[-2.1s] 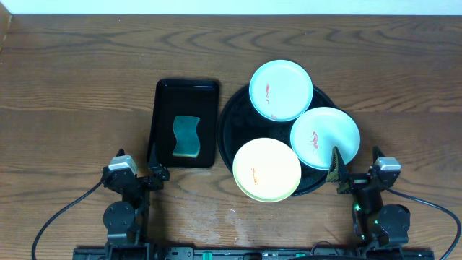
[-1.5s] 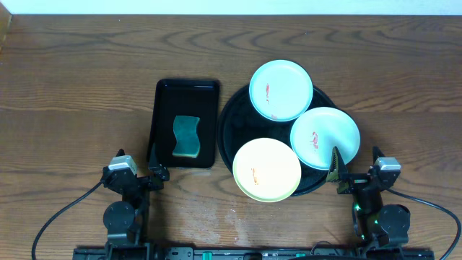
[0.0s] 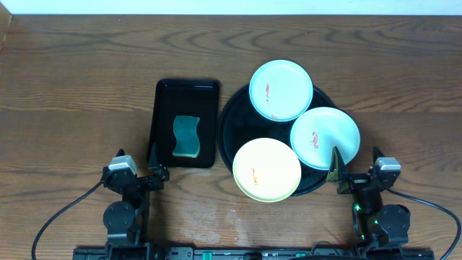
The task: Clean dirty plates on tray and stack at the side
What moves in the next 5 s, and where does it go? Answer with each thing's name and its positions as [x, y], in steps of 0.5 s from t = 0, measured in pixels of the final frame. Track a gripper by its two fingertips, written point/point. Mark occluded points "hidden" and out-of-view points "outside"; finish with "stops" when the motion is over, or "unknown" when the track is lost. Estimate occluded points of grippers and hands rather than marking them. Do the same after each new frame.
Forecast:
yellow plate: [267, 170] [267, 170] [267, 170] [267, 170] [267, 170] [267, 170] [267, 170] [266, 167] [264, 160] [268, 154] [268, 155]
light blue plate: [325, 138] [325, 138] [325, 138] [325, 138] [325, 138] [325, 138] [325, 138] [325, 137] [326, 136] [330, 129] [330, 128]
left gripper: [121, 149]/[154, 145] [121, 149]/[154, 145] [121, 149]/[154, 145] [123, 148]/[160, 145] [129, 142]/[168, 141] [140, 127]/[178, 129] [156, 131]/[189, 133] [165, 133]/[195, 135] [161, 132]/[195, 132] [160, 131]/[195, 131] [164, 131]/[196, 132]
right gripper: [335, 147]/[376, 147] [335, 147]/[376, 147] [335, 147]/[376, 147] [329, 148]/[370, 143] [321, 138]/[353, 129] [310, 109]/[320, 99] [299, 143]/[305, 133] [292, 163]/[297, 156] [292, 158]/[297, 155] [295, 154]/[300, 153] [294, 154]/[299, 153]

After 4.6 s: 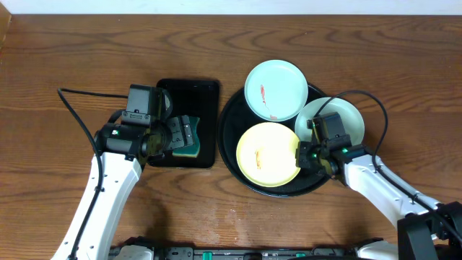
light blue plate: [276, 90] [276, 91] [275, 91] [276, 91] [276, 90] [276, 90] [277, 90] [278, 90] [279, 89] [285, 88] [291, 87]
green and yellow sponge: [186, 136] [186, 136] [186, 136] [187, 138] [189, 139] [196, 135] [221, 133] [242, 146] [254, 155] [257, 151] [260, 147]
left gripper: [160, 131]/[195, 131] [166, 131]/[197, 132] [171, 131]/[199, 133] [176, 133]/[197, 135] [180, 135]/[197, 136] [187, 133]/[203, 135] [212, 130]/[227, 134] [234, 142]/[249, 147] [248, 151]/[262, 157] [250, 147]/[265, 153] [253, 143]/[268, 148]

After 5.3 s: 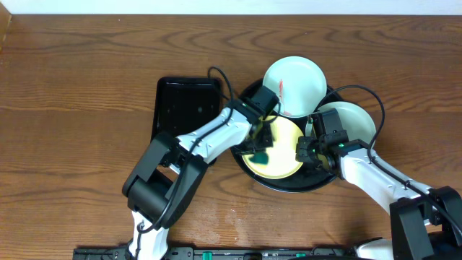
yellow plate: [272, 147] [269, 147] [268, 148] [269, 149] [270, 149] [270, 149] [268, 147] [268, 148] [268, 148] [275, 140] [287, 126]
green and yellow sponge: [261, 144] [244, 140] [247, 140] [263, 144] [279, 147] [271, 150] [244, 141] [209, 129] [188, 129] [183, 132] [183, 131]
left gripper: [254, 141]/[269, 146] [237, 136]/[252, 142] [240, 137]/[254, 142] [255, 140]/[269, 146] [271, 144]/[284, 150] [263, 146]/[277, 152] [236, 138]/[252, 143] [202, 125]/[219, 130] [176, 119]/[204, 122] [164, 124]/[198, 126] [154, 134]/[190, 136]
right gripper: [296, 150]/[302, 149] [294, 151]/[300, 150] [293, 152]/[299, 150] [294, 152]/[300, 150] [294, 152]/[300, 150] [295, 152]/[300, 150] [293, 152]/[299, 150] [293, 152]/[299, 150] [294, 152]/[299, 150] [300, 145]/[306, 143] [310, 134]/[316, 132]

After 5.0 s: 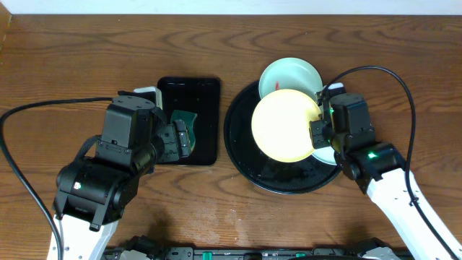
yellow plate: [287, 126] [275, 131] [274, 123] [273, 122] [275, 122] [307, 119] [400, 104] [429, 124] [420, 125] [414, 126] [414, 126]
right gripper: [310, 134]/[316, 132] [290, 140]/[296, 138] [283, 140]/[289, 137] [283, 139]/[289, 136] [286, 138]/[292, 135] [321, 133]/[327, 131] [415, 129]/[420, 126] [431, 140]/[436, 136] [387, 136]/[394, 129] [356, 134]/[364, 127] [350, 136]/[356, 134]

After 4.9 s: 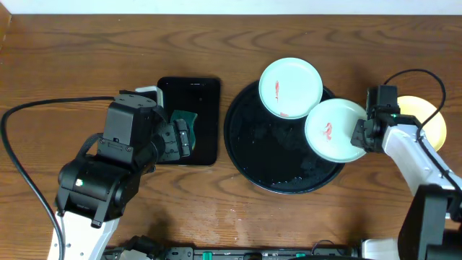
light blue plate: [339, 131] [315, 137] [289, 155] stops
green and yellow sponge: [183, 131] [183, 131] [183, 131] [183, 131] [183, 131] [183, 131] [185, 132] [187, 134] [197, 136] [237, 142] [278, 147]
left gripper: [154, 133]/[190, 135] [154, 133]/[190, 135] [154, 133]/[190, 135] [154, 133]/[190, 135] [157, 132]/[192, 134] [172, 129]/[204, 131] [175, 130]/[202, 133] [179, 131]/[201, 134] [189, 133]/[208, 136] [230, 138]/[246, 143] [270, 143]/[284, 150]
right gripper: [352, 136]/[358, 134] [340, 138]/[346, 136] [315, 151]/[320, 149] [315, 147]/[322, 145] [313, 149]/[318, 147] stops

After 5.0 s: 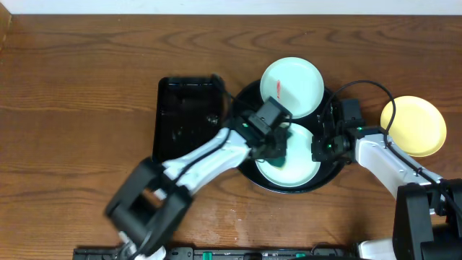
light blue plate: [287, 155] [286, 155] [282, 152] [281, 151] [280, 151] [277, 151] [277, 153] [278, 154] [281, 148] [285, 126] [274, 129]
light blue plate: [292, 88] [294, 87] [297, 87] stops
green and yellow sponge: [278, 147] [276, 152] [272, 146] [283, 153] [274, 153] [251, 144] [217, 129] [193, 128] [186, 139] stops
left gripper: [270, 143]/[284, 150] [268, 147]/[282, 154] [264, 142]/[279, 147] [275, 148]/[290, 154] [267, 148]/[282, 154] [246, 140]/[261, 146] [210, 124]/[228, 130] [180, 120]/[206, 124] [166, 127]/[200, 129] [161, 131]/[195, 131] [161, 131]/[195, 131]
right gripper: [311, 149]/[317, 148] [310, 150]/[316, 149] [308, 150]/[314, 149] [307, 150]/[313, 149] [307, 151]/[312, 149] [305, 151]/[311, 149] [304, 151]/[310, 149] [306, 151]/[312, 149] [308, 147]/[314, 146] [304, 137]/[310, 135] [289, 139]/[295, 137]

